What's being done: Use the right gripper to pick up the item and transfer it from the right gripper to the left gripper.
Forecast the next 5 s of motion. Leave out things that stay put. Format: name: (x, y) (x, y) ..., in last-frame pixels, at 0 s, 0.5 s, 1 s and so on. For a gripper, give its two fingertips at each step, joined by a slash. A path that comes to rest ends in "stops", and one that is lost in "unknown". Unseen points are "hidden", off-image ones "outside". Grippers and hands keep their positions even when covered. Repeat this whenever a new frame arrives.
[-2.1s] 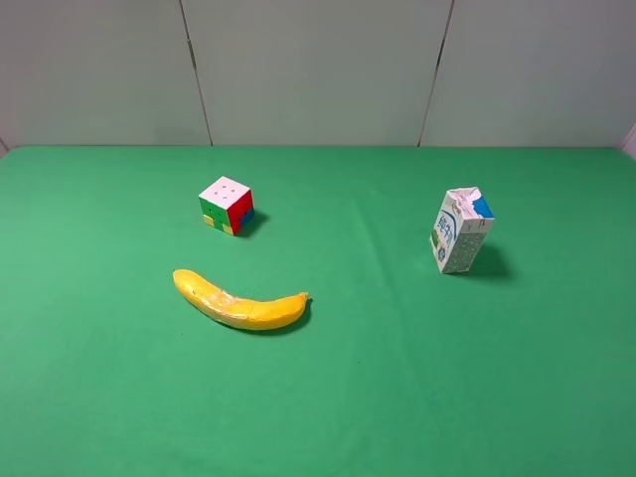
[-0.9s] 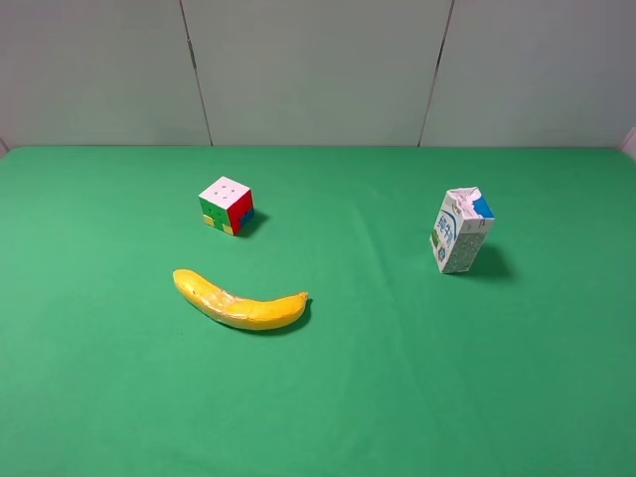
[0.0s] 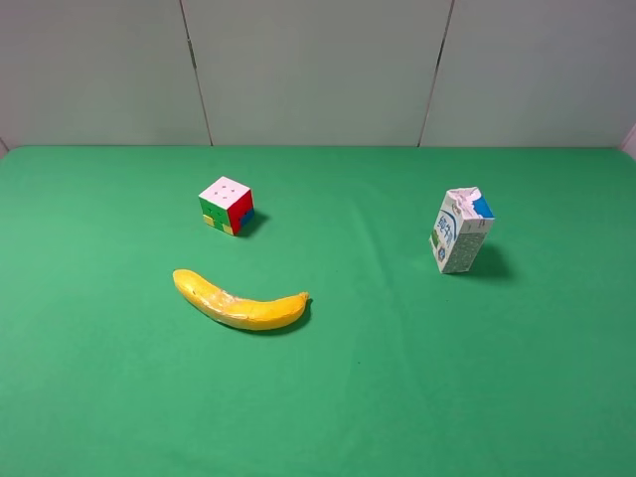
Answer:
right gripper: outside outside outside (495, 140)/(586, 128) (468, 169)/(551, 157) (442, 203)/(514, 191) (432, 221)/(500, 208) (426, 231)/(493, 218) (430, 230)/(491, 217) (448, 227)/(481, 212) (449, 220)/(482, 205)

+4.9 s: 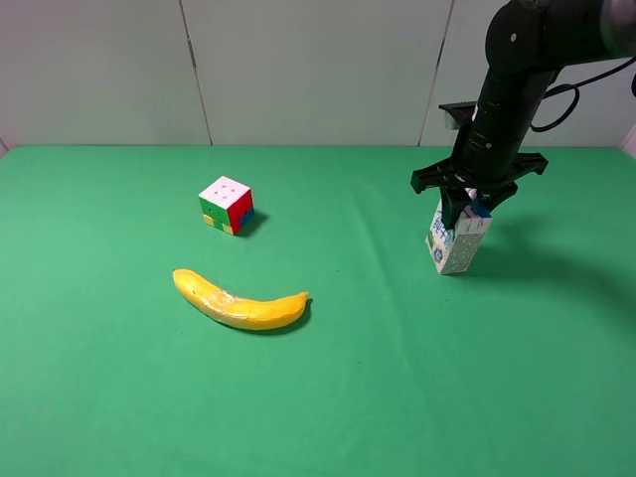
white and blue milk carton: (459, 232) (463, 194) (440, 170) (400, 154) (350, 147) (322, 149) (310, 170) (302, 175) (302, 166) (295, 163) (276, 154)
left gripper: outside outside outside outside outside outside outside outside outside (36, 278)/(18, 262) (104, 210)/(62, 193)
right gripper: (448, 227)/(481, 212) (452, 188)/(487, 172) (431, 163)/(466, 146) (395, 145)/(428, 129) (349, 136)/(377, 123) (325, 137)/(347, 127) (317, 159)/(335, 147) (313, 165)/(327, 154) (314, 158)/(327, 148) (308, 154)/(321, 145) (292, 141)/(303, 135)

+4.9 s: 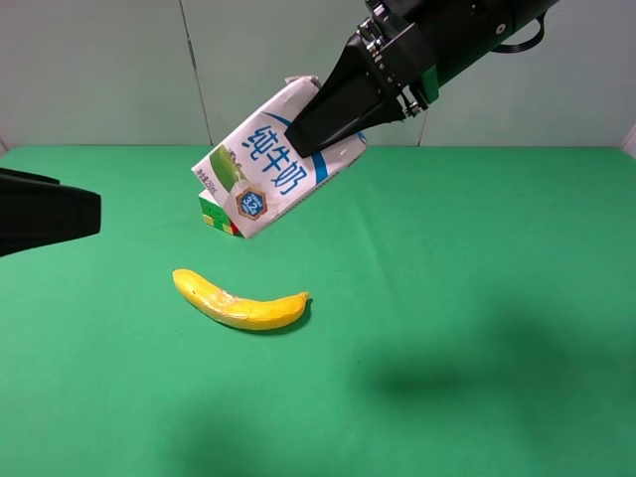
white and blue milk carton: (279, 157) (256, 135) (252, 131) (248, 125) (241, 116) (241, 116) (241, 116) (243, 116) (246, 118) (258, 133) (258, 133)
left gripper: (99, 214)/(59, 195) (131, 193)/(81, 186) (149, 185)/(101, 180) (158, 160)/(126, 162) (182, 162)/(166, 165) (244, 164)/(223, 167) (266, 145)/(242, 150) (269, 138)/(249, 142) (268, 140)/(255, 142) (270, 154)/(256, 151) (270, 154)/(256, 151)
right gripper: (295, 145)/(306, 138) (276, 122)/(287, 119) (272, 118)/(283, 115) (269, 112)/(280, 109) (263, 103)/(275, 101) (263, 103)/(275, 101) (263, 102)/(275, 101) (264, 102)/(276, 101) (263, 101)/(277, 102) (245, 82)/(284, 106) (249, 90)/(289, 110)

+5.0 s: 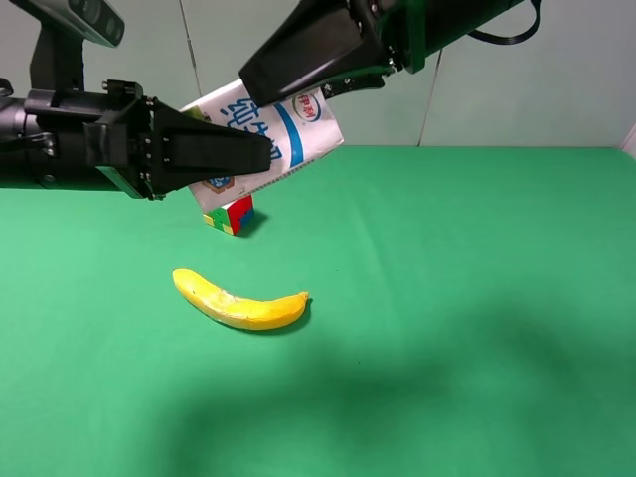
white and blue milk carton: (258, 133) (258, 133) (258, 133) (258, 133) (258, 133) (258, 133) (258, 133) (258, 133) (258, 134) (257, 141) (255, 147)
right gripper: (249, 90)/(289, 110) (316, 85)/(344, 84) (447, 45)/(464, 45) (545, 92)/(564, 94) outside outside outside outside outside outside outside

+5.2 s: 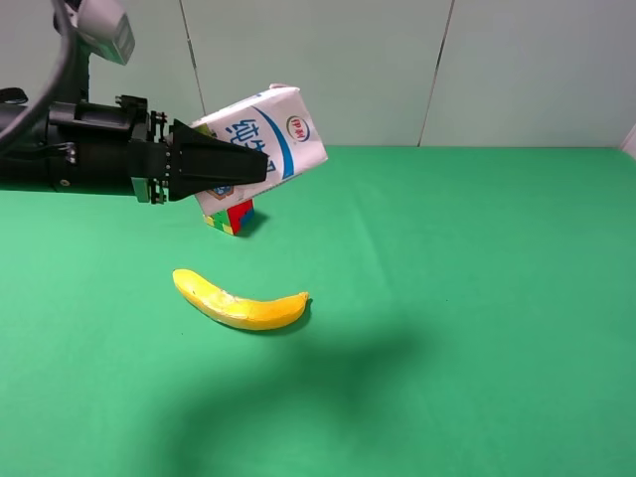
white and blue milk carton: (254, 150) (211, 162) (166, 179) (130, 189) (111, 193) (113, 208) (115, 219) (114, 225) (113, 234) stops
left gripper: (266, 167)/(253, 159) (224, 176)/(210, 166) (182, 191)/(166, 179) (148, 199)/(132, 185) (130, 202)/(114, 188) (134, 216)/(115, 202) (134, 226)/(117, 213) (141, 229)/(109, 214) (152, 231)/(93, 213) (154, 225)/(90, 205) (138, 195)/(73, 176)

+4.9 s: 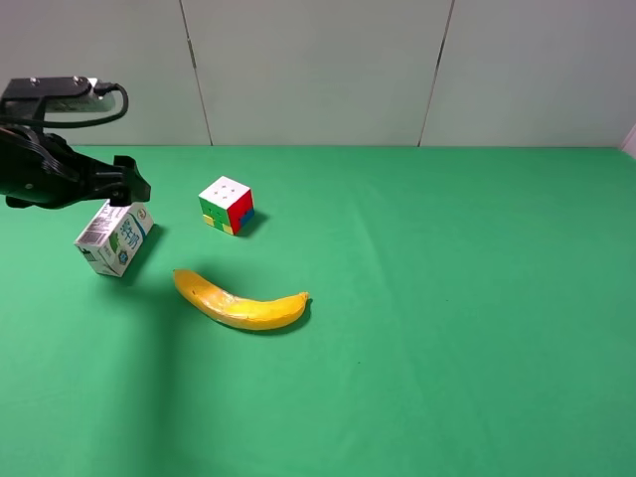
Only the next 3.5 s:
left gripper: (147, 195)/(84, 176) (108, 196)/(37, 176) (40, 188)/(3, 165) outside outside outside outside outside

